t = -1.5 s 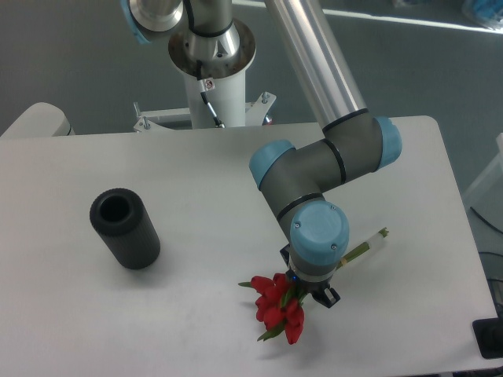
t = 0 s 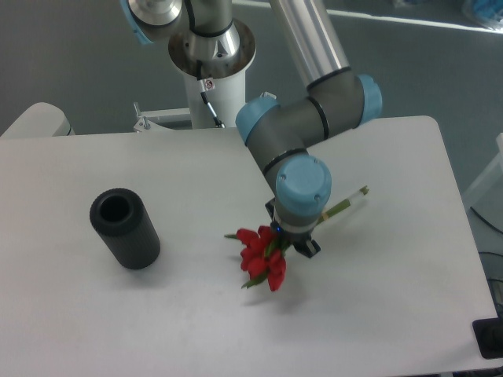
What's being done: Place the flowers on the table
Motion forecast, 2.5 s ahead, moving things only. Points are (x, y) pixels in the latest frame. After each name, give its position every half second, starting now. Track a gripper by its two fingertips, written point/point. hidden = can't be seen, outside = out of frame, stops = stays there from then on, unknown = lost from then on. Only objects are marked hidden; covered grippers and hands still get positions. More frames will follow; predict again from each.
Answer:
red tulip bouquet: (286, 242) (282, 230) (279, 218) (275, 207) stops
gripper: (289, 241)/(287, 238) (285, 213)/(282, 209) (290, 210)/(277, 182) (301, 218)/(283, 182) (318, 237)/(302, 198) (330, 264)/(309, 225)

